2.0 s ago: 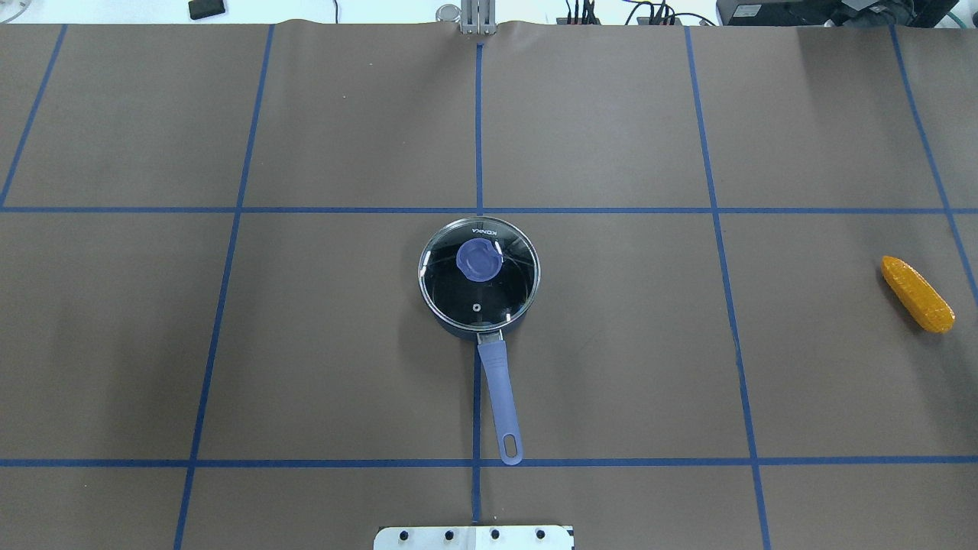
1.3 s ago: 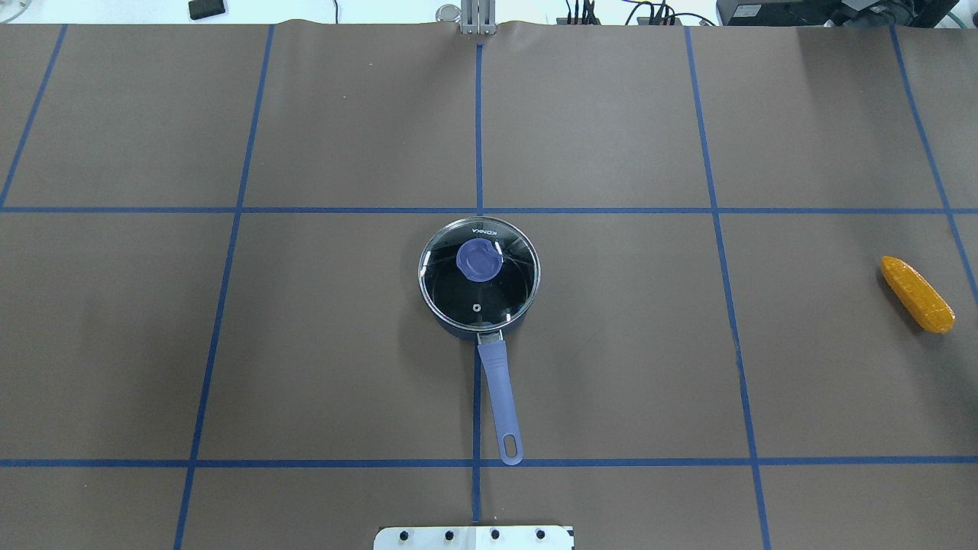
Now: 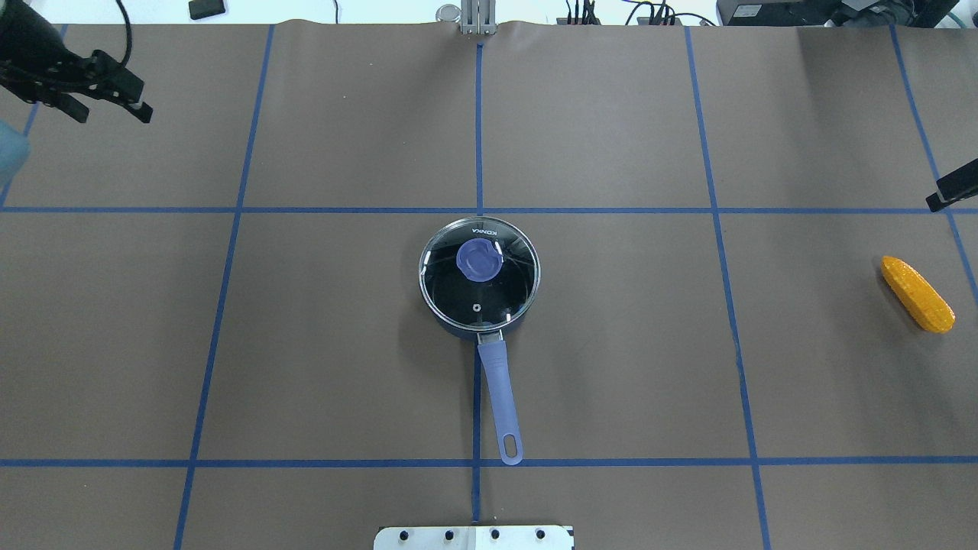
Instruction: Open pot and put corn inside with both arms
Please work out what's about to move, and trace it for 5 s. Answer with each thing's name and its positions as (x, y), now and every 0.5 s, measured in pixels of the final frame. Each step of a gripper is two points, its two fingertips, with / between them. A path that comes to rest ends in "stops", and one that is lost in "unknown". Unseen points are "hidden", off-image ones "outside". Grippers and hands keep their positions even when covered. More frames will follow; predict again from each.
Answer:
glass lid with blue knob: (480, 272) (480, 272) (480, 272) (480, 272) (480, 272) (480, 272) (480, 272) (480, 272) (480, 272) (480, 272) (467, 253)
robot's left gripper: (111, 116)/(171, 115) (211, 133)/(274, 127) (278, 163)/(343, 158) (341, 187)/(408, 185) (390, 215)/(456, 213) (425, 235)/(489, 235) (444, 254)/(506, 255) (448, 262)/(509, 264) (453, 265)/(503, 267) (460, 265)/(503, 266) (447, 240)/(492, 240)
robot's right gripper: (929, 207)/outside (916, 225)/(974, 214) (908, 243)/(964, 233) (892, 271)/(944, 258) (913, 299)/(962, 279) (921, 305)/(968, 283) (922, 306)/(969, 284) (923, 307)/(969, 284) (922, 307)/(969, 284) (922, 306)/(968, 283) (928, 312)/(971, 285)

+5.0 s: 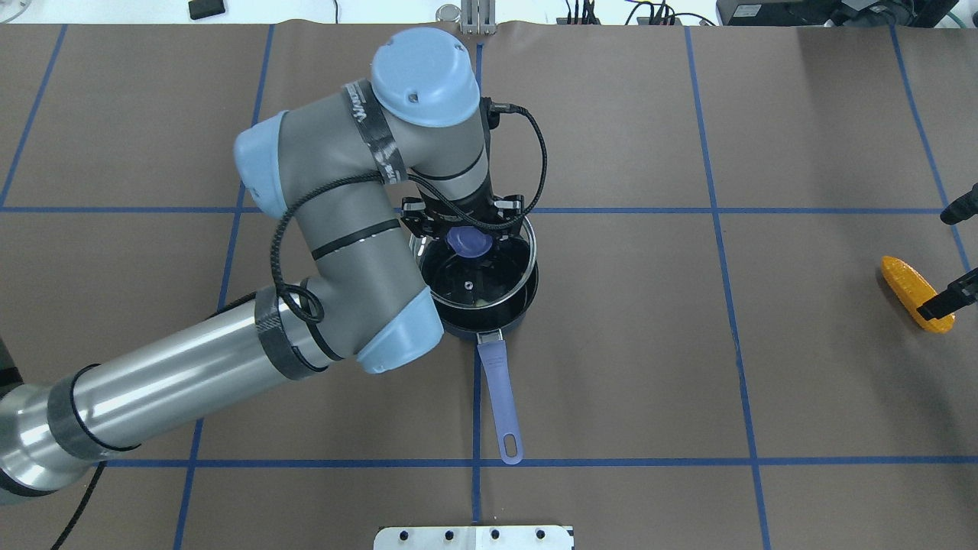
glass lid with blue knob: (474, 257) (407, 220) (345, 196) (336, 192) (326, 188) (308, 192) (272, 197) (205, 209) (167, 233) (152, 244) (151, 255)
yellow corn cob: (917, 293) (917, 293) (917, 293) (916, 293) (913, 293) (888, 275) (849, 255) (703, 246) (572, 261) (519, 264) (506, 272)
robot's left gripper: (451, 244)/(495, 245) (382, 204)/(427, 206) (322, 182)/(367, 185) (305, 174)/(351, 179) (300, 175)/(345, 180) (291, 176)/(335, 182) (234, 183)/(276, 195) (177, 194)/(216, 208) (142, 219)/(178, 236) (125, 239)/(159, 255) (113, 253)/(146, 268)
robot's right gripper: (927, 311)/(971, 285) (925, 310)/(967, 285) (921, 311)/(960, 288) (915, 318)/(948, 298) (912, 308)/(932, 295) (896, 297)/(915, 284) (834, 263)/(855, 252) (688, 260)/(712, 254) (558, 277)/(585, 271) (493, 286)/(520, 279) (465, 283)/(509, 274)

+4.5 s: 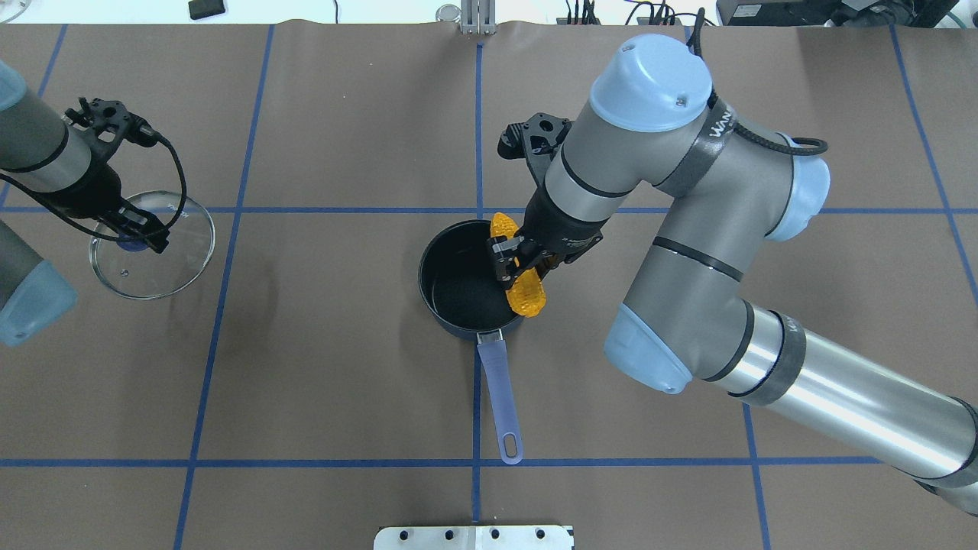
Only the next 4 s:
glass lid with blue knob: (151, 244) (151, 256) (151, 267) (151, 277) stops
yellow corn cob: (516, 264) (506, 272) (495, 280) (486, 287) stops
robot's left gripper: (125, 240)/(159, 256) (113, 253)/(145, 268) (110, 255)/(145, 270) (98, 244)/(145, 265) (24, 197)/(74, 215) outside/(4, 211) outside outside outside
robot's right gripper: (491, 287)/(518, 280) (463, 283)/(511, 272) (461, 278)/(521, 265) (469, 268)/(528, 255) (536, 221)/(595, 210) (630, 176)/(689, 170) (825, 129)/(891, 116) (971, 165)/outside outside

